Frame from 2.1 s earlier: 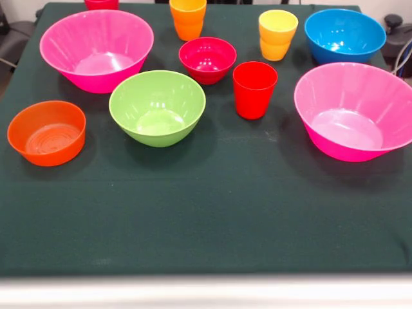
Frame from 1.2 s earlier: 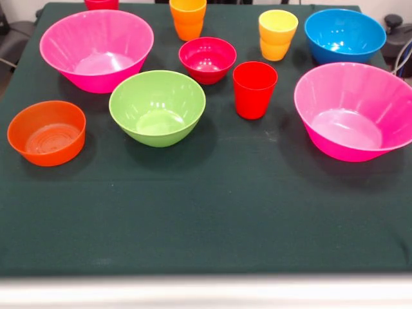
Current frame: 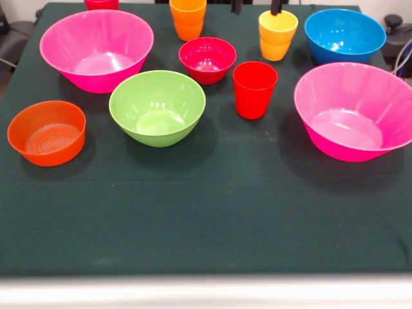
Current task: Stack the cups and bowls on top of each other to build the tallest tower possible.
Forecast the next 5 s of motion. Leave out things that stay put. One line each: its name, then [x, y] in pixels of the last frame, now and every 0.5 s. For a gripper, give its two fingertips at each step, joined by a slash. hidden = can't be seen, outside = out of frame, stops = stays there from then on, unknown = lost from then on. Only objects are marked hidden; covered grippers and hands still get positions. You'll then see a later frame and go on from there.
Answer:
gripper: [275, 13]/[246, 13] [261, 35]/[234, 34] [260, 57]/[233, 57] [259, 67]/[231, 67] [257, 72]/[225, 71] [222, 89]/[188, 87] [172, 104]/[139, 101] [167, 120]/[138, 118] [191, 131]/[163, 130] [202, 133]/[175, 132] [186, 130]/[159, 129]

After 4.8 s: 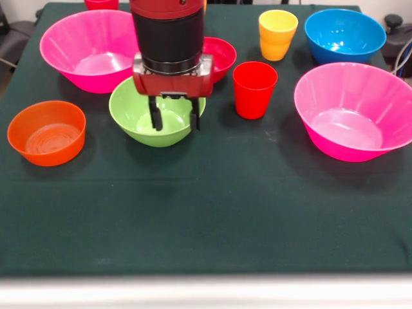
gripper: [192, 131]/[165, 130] [163, 124]/[137, 121] [157, 115]/[132, 109] [168, 90]/[145, 83] [176, 72]/[153, 65] [182, 82]/[159, 76] [187, 91]/[165, 85] [184, 95]/[163, 89] [175, 100]/[155, 94] [179, 104]/[159, 97] [180, 100]/[160, 94]

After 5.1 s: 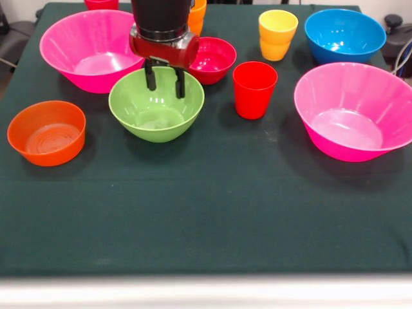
gripper: [179, 99]/[159, 93] [181, 98]/[159, 92] [182, 114]/[159, 108] [184, 122]/[161, 116] [186, 119]/[164, 113] [178, 109]/[157, 103] [172, 97]/[150, 91] [173, 91]/[151, 85] [175, 91]/[153, 85] [184, 91]/[161, 86] [196, 94]/[173, 88]

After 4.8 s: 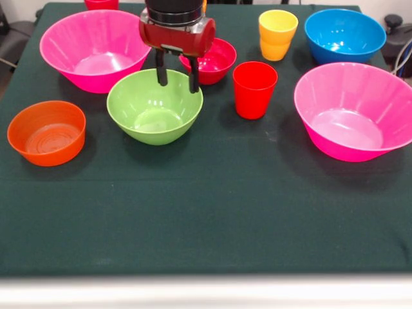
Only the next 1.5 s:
gripper: [194, 93]/[171, 87] [195, 101]/[172, 96] [196, 115]/[174, 109] [195, 116]/[174, 111]

